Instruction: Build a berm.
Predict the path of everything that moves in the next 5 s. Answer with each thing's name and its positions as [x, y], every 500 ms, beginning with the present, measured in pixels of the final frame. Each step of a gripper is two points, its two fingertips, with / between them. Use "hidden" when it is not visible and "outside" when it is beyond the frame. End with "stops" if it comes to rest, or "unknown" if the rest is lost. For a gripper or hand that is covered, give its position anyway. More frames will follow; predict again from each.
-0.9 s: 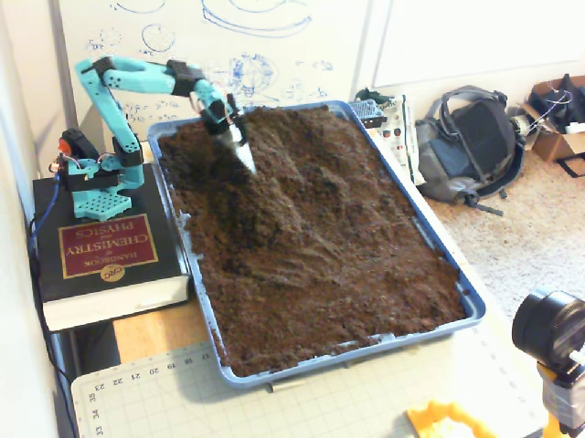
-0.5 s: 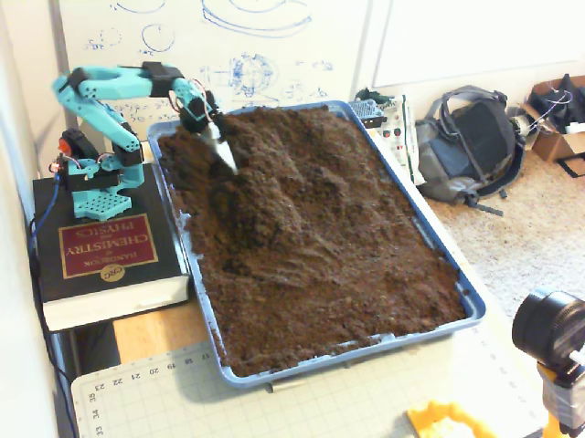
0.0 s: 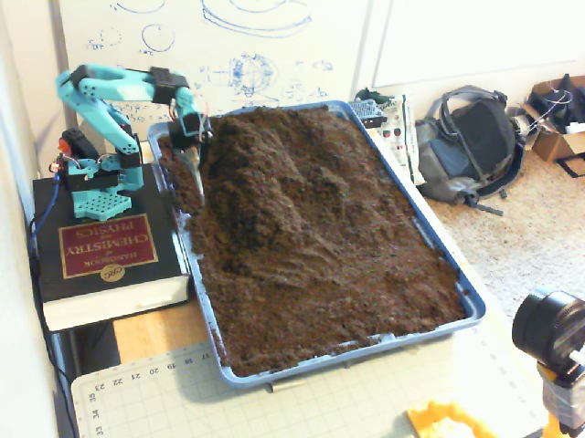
brown soil mound: [258, 193] [259, 193] [261, 193] [265, 191] [266, 190] stops
robot gripper with scoop: [203, 201]/[205, 189] [235, 221]/[237, 209] [243, 229]/[246, 217] [254, 225]/[257, 214] [259, 222]/[261, 211] [252, 212]/[254, 200] [246, 202]/[247, 190] [239, 192]/[239, 180] [228, 218]/[230, 206] [239, 238]/[242, 225] [254, 241]/[257, 229]

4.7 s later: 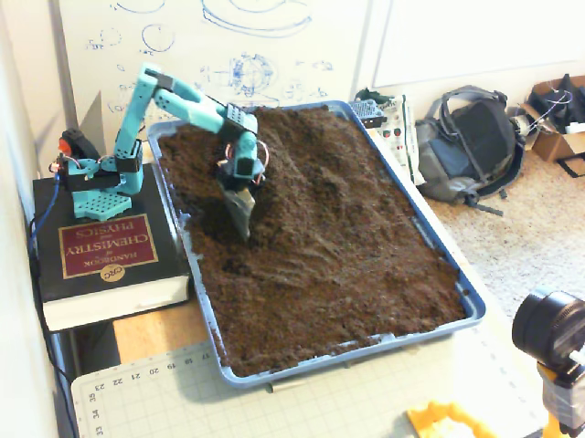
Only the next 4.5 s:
robot gripper with scoop: [247, 242]/[250, 229] [259, 241]/[261, 228] [270, 240]/[273, 228] [291, 217]/[292, 205] [244, 194]/[244, 181] [214, 185]/[212, 170] [205, 190]/[199, 173] [209, 204]/[201, 185] [209, 208]/[200, 188] [208, 210]/[200, 190]

